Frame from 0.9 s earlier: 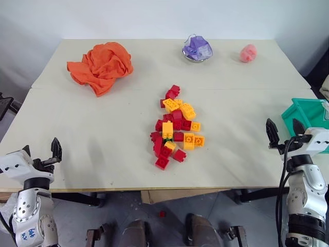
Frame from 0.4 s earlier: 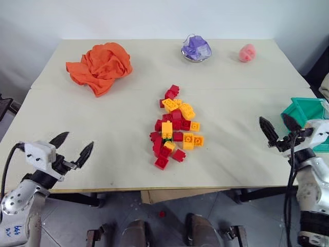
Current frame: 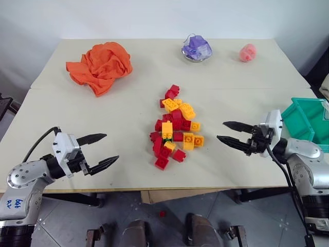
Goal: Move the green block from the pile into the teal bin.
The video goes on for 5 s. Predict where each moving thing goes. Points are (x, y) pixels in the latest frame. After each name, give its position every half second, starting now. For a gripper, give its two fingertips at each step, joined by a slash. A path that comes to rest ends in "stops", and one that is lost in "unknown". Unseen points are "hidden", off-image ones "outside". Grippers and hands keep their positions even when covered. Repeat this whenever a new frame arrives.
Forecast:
green block: (167, 135) (166, 135) (165, 134) (165, 134) (165, 134) (164, 134) (163, 135) (161, 135) (218, 113) (325, 118) (322, 132)
yellow block: (168, 130) (165, 120) (162, 110) (154, 104) (149, 103) stops
large yellow block: (188, 111) hidden hidden hidden (197, 108) stops
left gripper: (107, 135)/(119, 156) (111, 139)/(123, 160) (116, 142)/(127, 163) (116, 144)/(127, 165) (114, 146)/(125, 167) (113, 146)/(125, 167) (116, 144)/(127, 165) (118, 142)/(130, 163) (143, 132)/(154, 156) (175, 122)/(185, 146) (174, 121)/(185, 145)
right gripper: (216, 136)/(223, 123) (193, 125)/(197, 117) (169, 115)/(171, 112) (183, 119)/(185, 113) (203, 134)/(206, 122) (204, 143)/(208, 126) (182, 142)/(186, 128) (160, 142)/(164, 129) (216, 119)/(220, 107) (324, 118)/(327, 109) outside

